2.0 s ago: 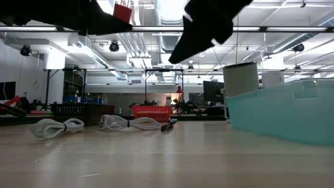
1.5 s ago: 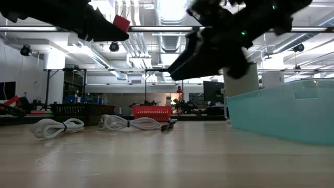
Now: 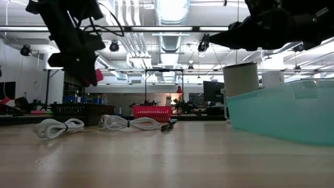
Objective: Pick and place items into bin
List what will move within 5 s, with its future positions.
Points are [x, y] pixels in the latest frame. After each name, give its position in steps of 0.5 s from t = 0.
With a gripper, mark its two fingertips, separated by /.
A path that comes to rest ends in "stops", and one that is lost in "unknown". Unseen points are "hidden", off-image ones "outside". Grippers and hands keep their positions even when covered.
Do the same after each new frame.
small red box: [96, 76] [88, 87] [85, 97] [77, 107] hidden hidden hidden hidden hidden hidden hidden
robot's left gripper: [88, 84]/[94, 83] [78, 95]/[82, 94] [73, 102]/[78, 103] [72, 101]/[80, 102] [92, 86]/[99, 86] [100, 79]/[108, 82] [95, 96]/[101, 99] [100, 96]/[106, 99] [97, 103]/[104, 107] [95, 113]/[101, 118] [97, 114]/[103, 118]

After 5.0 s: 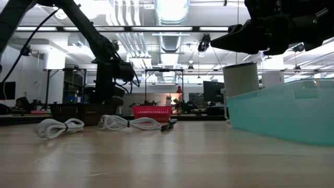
small blue box: hidden hidden hidden hidden [104, 94] [106, 87] [106, 83] [102, 83] [91, 87] [78, 95] [71, 97]
robot's left gripper: [97, 114]/[103, 118] [99, 116]/[102, 117] [100, 114]/[104, 116] [103, 108]/[106, 110] [102, 96]/[105, 97] [104, 86]/[108, 87] [107, 84]/[110, 84] [101, 85]/[104, 85] [97, 85]/[99, 85] [78, 97]/[80, 97] [71, 100]/[74, 101]

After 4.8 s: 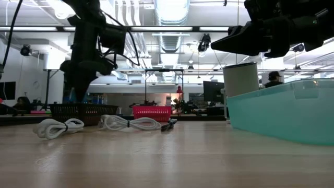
small blue box: [75, 96] [67, 99] [67, 99] hidden hidden hidden hidden hidden hidden hidden hidden
robot's left gripper: [76, 98]/[79, 99] [67, 102]/[71, 103] [68, 102]/[72, 103] [68, 102]/[71, 103] [88, 95]/[90, 95] [113, 90]/[112, 88] [131, 85]/[128, 80] [125, 107]/[123, 103] [121, 121]/[120, 120] [117, 127]/[116, 127] [113, 121]/[112, 121]

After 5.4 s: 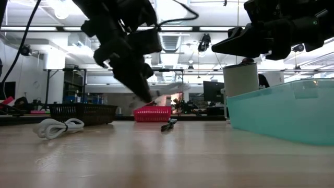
coiled white cable: [158, 94] [177, 77] [187, 65] [191, 58] stops
robot's left gripper: [148, 99]/[148, 99] [170, 83]/[169, 83] [181, 71]/[181, 71] [185, 64]/[185, 64] [186, 64]/[186, 64] [186, 63]/[186, 63] [186, 63]/[186, 63] [176, 60]/[175, 61] [135, 47]/[133, 46] [103, 55]/[99, 53] [91, 63]/[87, 62]
robot's right gripper: [212, 51]/[210, 50] [212, 50]/[210, 51] [206, 46]/[203, 48] [202, 41]/[200, 44] [199, 39]/[199, 42] [200, 45]/[200, 47] [200, 46]/[200, 46] stops

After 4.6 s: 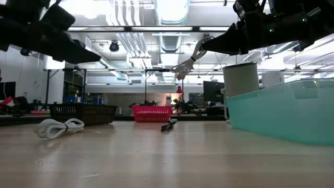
coiled white cable: [192, 58] [192, 58] [201, 65] [229, 59] [261, 59] [281, 70] [284, 80] [287, 90] [288, 94] [285, 94] [279, 95]
robot's left gripper: [99, 56]/[96, 54] [91, 63]/[86, 62] [90, 61]/[86, 59] [91, 60]/[86, 59] [91, 57]/[87, 56] [92, 60]/[88, 59] stops
robot's right gripper: [200, 48]/[200, 48] [200, 48]/[200, 48] [205, 52]/[205, 52] [225, 41]/[225, 42] [259, 46]/[259, 47] [277, 60]/[277, 61] [291, 78]/[290, 79] [289, 78]/[286, 79] [289, 77]/[285, 80] [288, 76]/[282, 80] [282, 74]/[276, 79]

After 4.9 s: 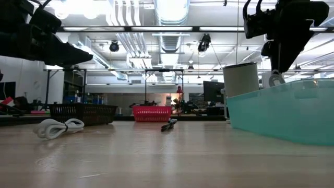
robot's right gripper: [282, 74]/[276, 79] [276, 71]/[271, 78] [270, 69]/[265, 77] [221, 52]/[217, 57] [187, 70]/[181, 68] [174, 99]/[163, 92] [175, 119]/[162, 112] [168, 118]/[156, 113] [169, 119]/[157, 114] [168, 120]/[155, 115] [169, 129]/[156, 124]

